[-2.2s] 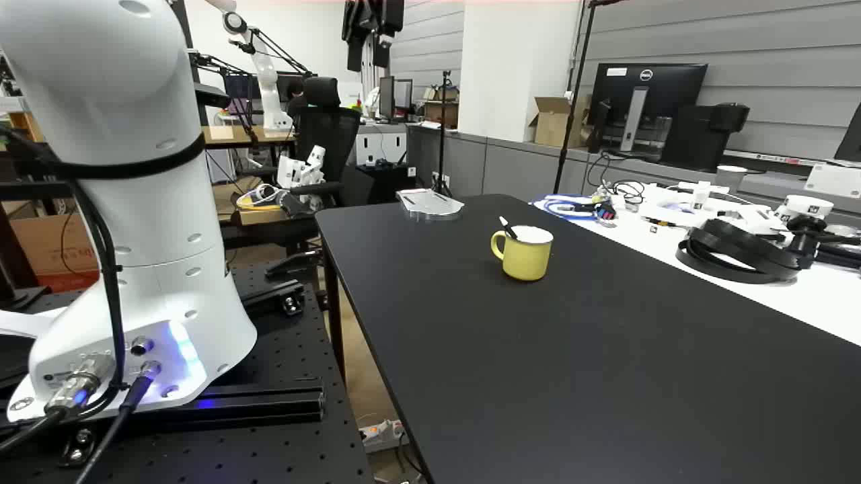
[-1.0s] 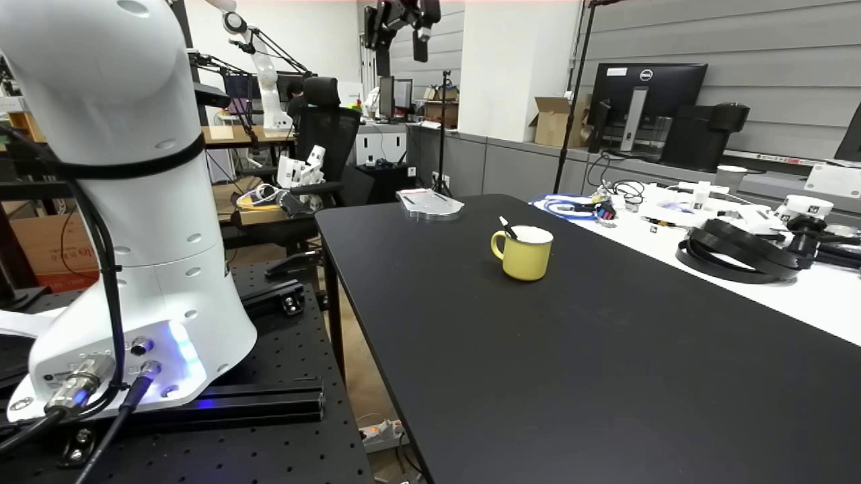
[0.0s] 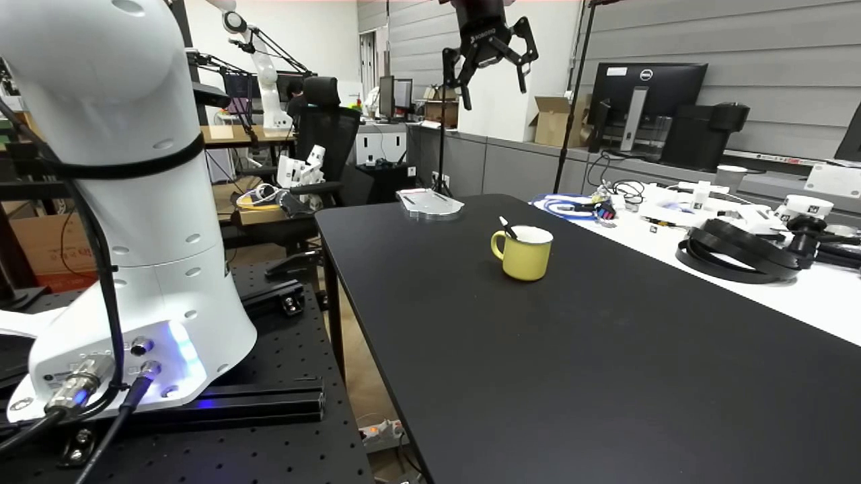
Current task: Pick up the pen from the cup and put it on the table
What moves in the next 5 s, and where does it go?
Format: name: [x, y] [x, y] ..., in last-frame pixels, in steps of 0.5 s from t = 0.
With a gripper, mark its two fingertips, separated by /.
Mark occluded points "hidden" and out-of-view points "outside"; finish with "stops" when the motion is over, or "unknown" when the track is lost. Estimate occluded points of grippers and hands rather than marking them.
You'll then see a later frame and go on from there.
gripper: [522, 92]/[472, 108] [522, 95]/[472, 111] [528, 155]/[481, 167] [524, 183]/[479, 194] [523, 195]/[479, 205] [521, 207]/[478, 216] [516, 219]/[487, 226] [516, 218]/[487, 225] [519, 213]/[483, 222] [513, 222]/[499, 227] [514, 219]/[509, 221]

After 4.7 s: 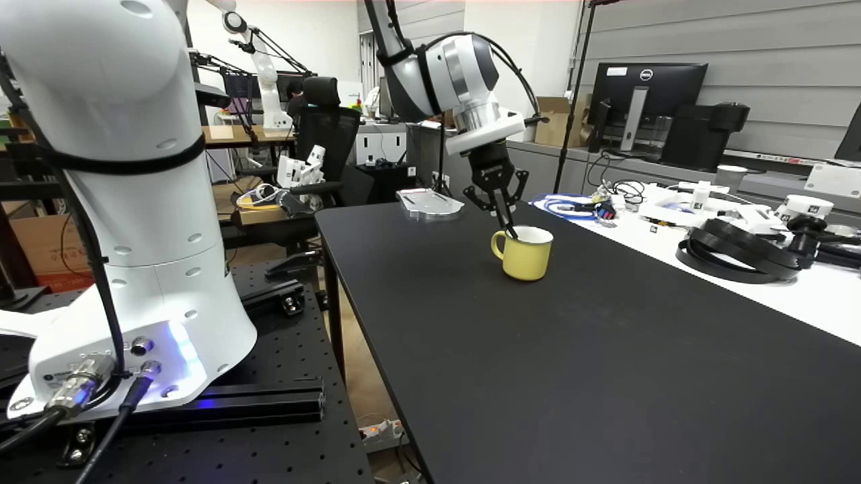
black and white pen: [521, 245] [523, 233] [535, 199] [551, 166] [555, 187] [531, 229] [493, 278] [462, 324] [453, 356] stops
gripper: [511, 223]/[505, 225] [519, 211]/[514, 212] [534, 173]/[534, 173] [550, 138]/[550, 138] [566, 137]/[565, 137] [539, 192]/[538, 192] [503, 250]/[502, 250] [484, 290]/[484, 289] [475, 306]/[474, 305] [473, 310]/[469, 308] [519, 248]/[484, 238]

